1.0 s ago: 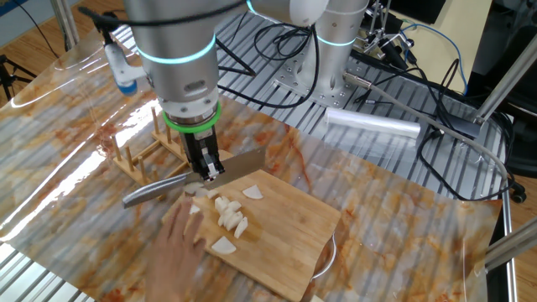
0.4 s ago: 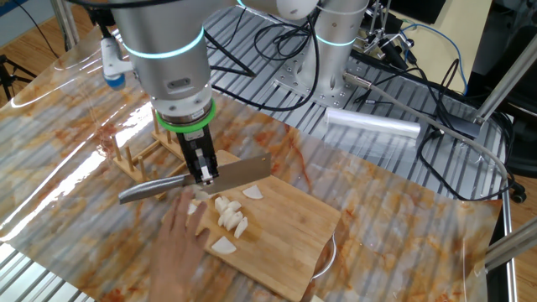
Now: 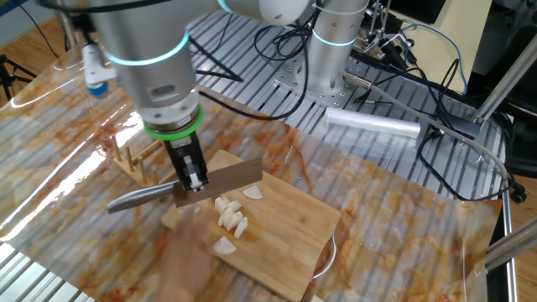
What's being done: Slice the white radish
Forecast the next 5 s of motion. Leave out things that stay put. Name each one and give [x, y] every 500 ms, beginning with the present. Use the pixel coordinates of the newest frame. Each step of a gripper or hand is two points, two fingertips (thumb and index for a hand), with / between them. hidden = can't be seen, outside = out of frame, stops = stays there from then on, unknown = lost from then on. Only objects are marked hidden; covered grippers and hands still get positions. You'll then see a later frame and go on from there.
steel cleaver: [195, 185] [196, 179] [196, 175] [192, 173] [179, 157] [171, 154] [161, 149] [151, 145] [153, 149] [154, 152] [155, 156]
human hand: [215, 237]/[210, 211] [184, 250]/[174, 232] outside outside outside outside outside outside outside outside outside
gripper: [199, 190]/[199, 190] [200, 185]/[200, 184] [203, 179]/[203, 179] [202, 172]/[202, 171] [188, 155]/[187, 154] [163, 144]/[162, 144] [157, 142]/[156, 141] [155, 147]/[155, 147] [156, 152]/[155, 151] [160, 155]/[159, 155] [159, 159]/[159, 159]

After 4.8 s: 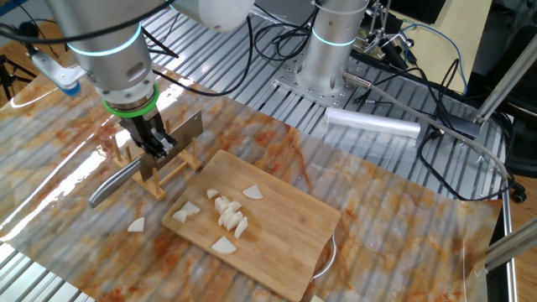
steel cleaver: [154, 155] [156, 158] [158, 162] [159, 166] [160, 167] [160, 167] [158, 164] stops
gripper: [158, 158]/[158, 158] [162, 160]/[161, 160] [164, 163]/[164, 163] [165, 168]/[165, 168] [165, 171]/[165, 170] [165, 170]/[165, 170] [171, 174]/[159, 164] [173, 168]/[154, 153] [176, 156]/[156, 145] [194, 154]/[183, 149] [208, 155]/[208, 155]

